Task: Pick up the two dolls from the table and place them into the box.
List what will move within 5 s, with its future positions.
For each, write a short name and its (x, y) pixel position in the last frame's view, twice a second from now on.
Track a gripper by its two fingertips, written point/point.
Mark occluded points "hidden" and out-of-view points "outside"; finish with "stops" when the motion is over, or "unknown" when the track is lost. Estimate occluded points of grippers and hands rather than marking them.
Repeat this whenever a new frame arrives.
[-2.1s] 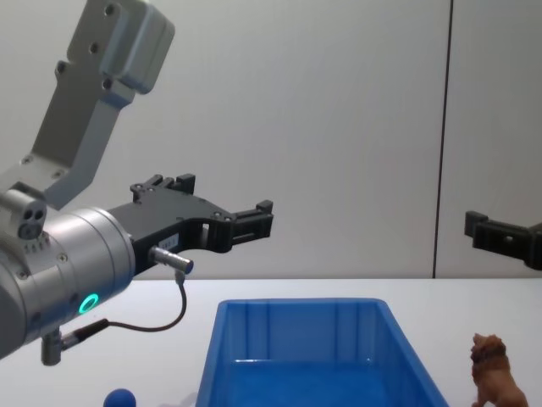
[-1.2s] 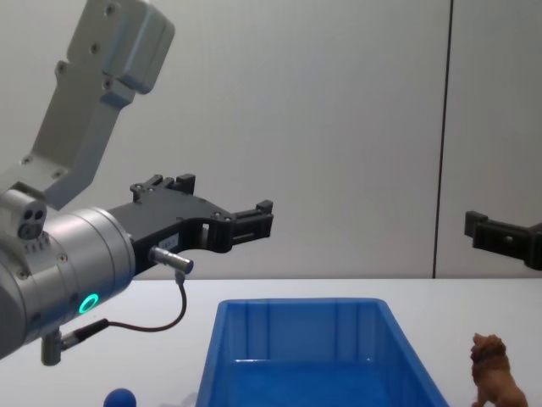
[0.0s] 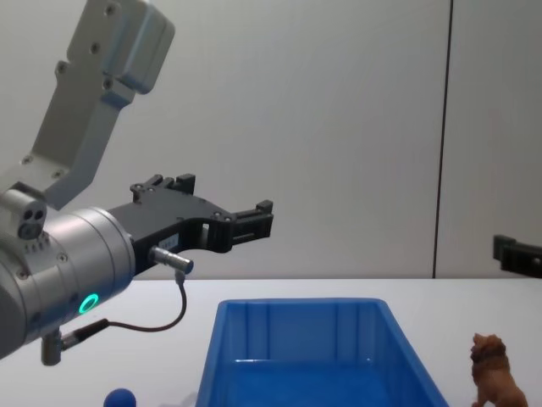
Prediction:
pink toy pig: hidden hidden hidden hidden hidden hidden hidden (474, 268) (365, 314) (290, 405) (288, 405)
right gripper: (499, 248)/(540, 236) (540, 297)/(540, 284) outside outside outside outside outside (465, 285)/(487, 278) (380, 275)/(419, 267) (365, 290)/(427, 279) (421, 304)/(484, 293)

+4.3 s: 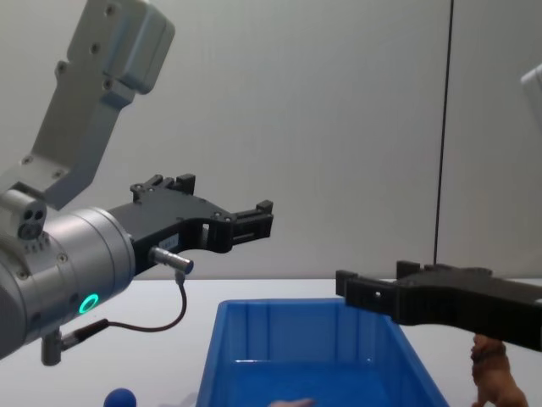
brown toy lion: (497, 380) (497, 380) (497, 380) (497, 380) (497, 380) (493, 371) (474, 328) (435, 334) (383, 371) (346, 396) (346, 396)
right gripper: (342, 284)/(404, 273) (398, 298)/(461, 287) (454, 312)/(519, 301) (478, 340)/(538, 331) (481, 377)/(531, 372) (480, 397)/(522, 394) (469, 348)/(503, 343) (431, 315)/(467, 308) (374, 293)/(420, 285) (356, 278)/(417, 269) (420, 270)/(494, 259)

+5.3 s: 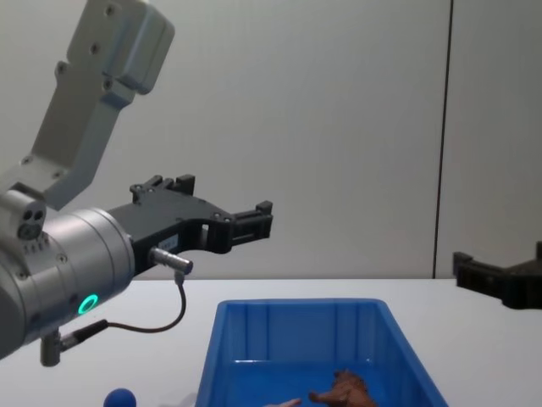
rounded blue toy: (120, 404) (120, 404) (120, 404) (120, 404) (120, 404) (121, 404) (126, 391) (141, 334) (189, 282) (263, 311) (263, 370)
left gripper: (188, 186)/(266, 218) (159, 217)/(236, 243) (128, 260)/(206, 282) (100, 319)/(179, 341) (93, 365)/(161, 386) (103, 391)/(145, 404) (113, 379)/(140, 387) (126, 313)/(150, 319) (174, 262)/(195, 267) (239, 238)/(273, 246) (250, 227)/(316, 242)
right gripper: (459, 265)/(540, 254) (476, 263)/(540, 251) (487, 261)/(540, 249) stops

